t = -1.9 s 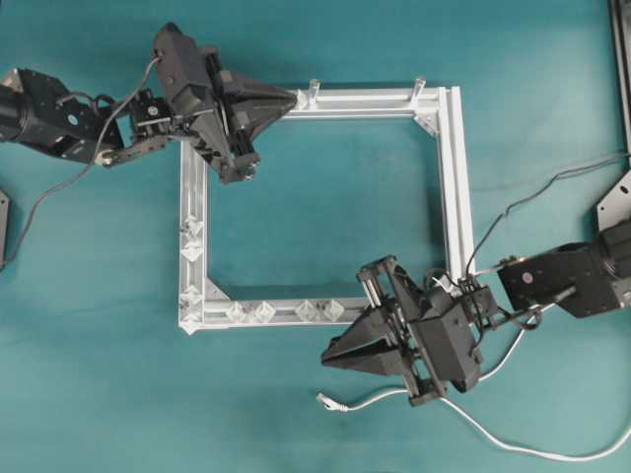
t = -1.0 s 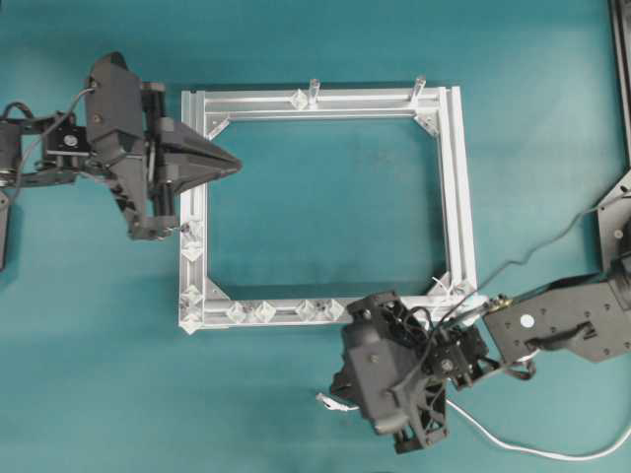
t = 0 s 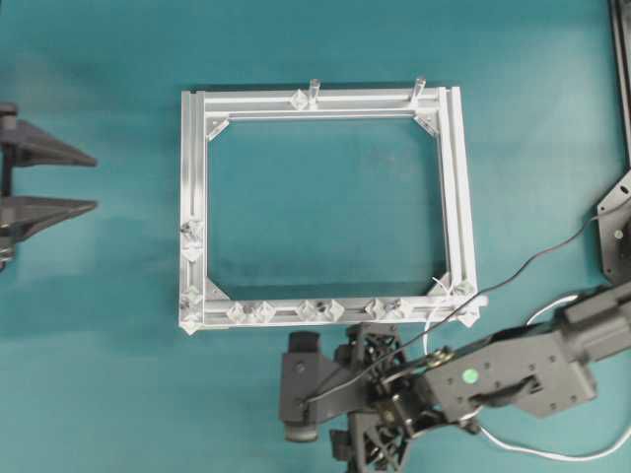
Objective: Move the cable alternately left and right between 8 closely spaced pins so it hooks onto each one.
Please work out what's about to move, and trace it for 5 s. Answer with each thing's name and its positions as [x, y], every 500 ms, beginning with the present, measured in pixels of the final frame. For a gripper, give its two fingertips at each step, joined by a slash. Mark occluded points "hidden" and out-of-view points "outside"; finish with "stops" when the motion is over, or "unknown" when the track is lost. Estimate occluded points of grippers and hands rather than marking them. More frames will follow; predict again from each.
white cable: [518, 399] [518, 399] [518, 398] [518, 398] [518, 397] [524, 395] [531, 393] [537, 391] [533, 384] [530, 378] [529, 376]
robot's left gripper: [75, 145]/[76, 202] [45, 149]/[44, 205] [51, 150]/[50, 206] [51, 151]/[51, 206] [50, 147]/[51, 202] [50, 144]/[51, 199] [50, 144]/[51, 199] [49, 141]/[52, 196] [48, 133]/[52, 187] stops
robot's right gripper: [317, 438]/[325, 383] [317, 426]/[327, 373] [316, 420]/[326, 370] [316, 404]/[318, 392] [315, 410]/[317, 398] [340, 381]/[348, 370] [380, 369]/[391, 363] [409, 355]/[421, 352] [409, 311]/[422, 309] [407, 293]/[420, 292] [407, 290]/[420, 290]

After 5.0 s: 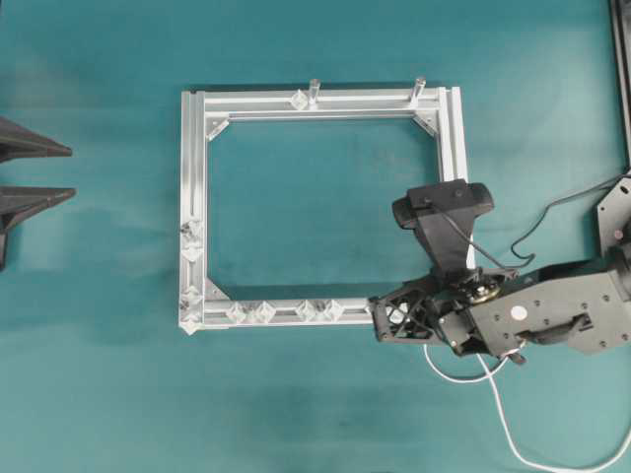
white cable: [529, 376] [524, 368] [519, 360] [515, 352] [511, 348] [509, 347] [512, 355] [513, 360] [512, 362] [512, 362] [508, 358]
robot's right gripper: [407, 290]/[419, 290] [404, 258]/[416, 258] [403, 220]/[416, 220] [387, 206]/[399, 207] [348, 204]/[360, 204] [345, 207]/[357, 208] [337, 237]/[349, 237] [340, 272]/[352, 272] [340, 289]/[352, 290] [340, 291]/[352, 292] [336, 304]/[349, 305]

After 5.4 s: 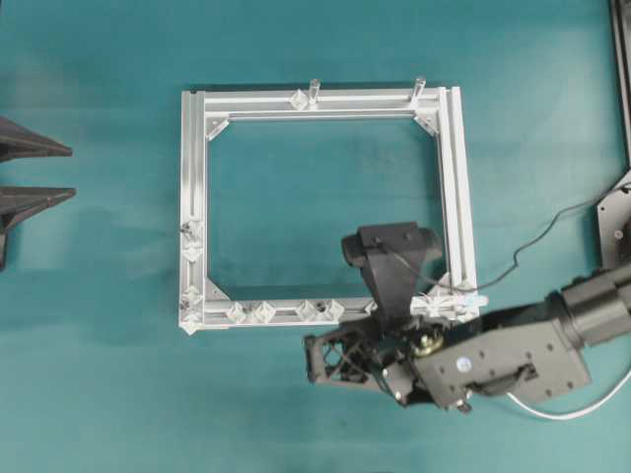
white cable: [505, 355] [499, 351] [493, 348] [487, 345] [485, 343] [483, 341] [482, 340] [481, 340] [476, 337] [470, 334] [464, 331]
robot's right gripper: [339, 331]/[352, 332] [333, 346]/[345, 346] [305, 348]/[318, 347] [274, 338]/[287, 337] [268, 308]/[281, 307] [264, 286]/[277, 286] [262, 287]/[275, 286] [263, 286]/[275, 286] [261, 263]/[274, 262] [259, 235]/[272, 234] [215, 239]/[228, 238]

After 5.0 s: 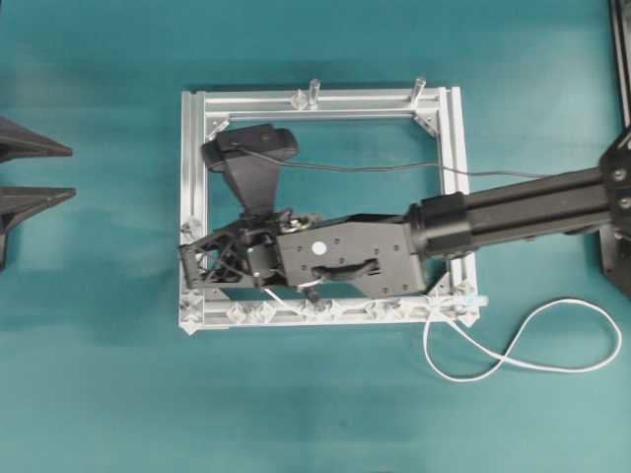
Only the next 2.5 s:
robot's right gripper: [214, 240]/[227, 239] [192, 233]/[205, 231] [194, 265]/[207, 263] [192, 287]/[205, 285] [192, 290]/[205, 288] [191, 310]/[204, 307]

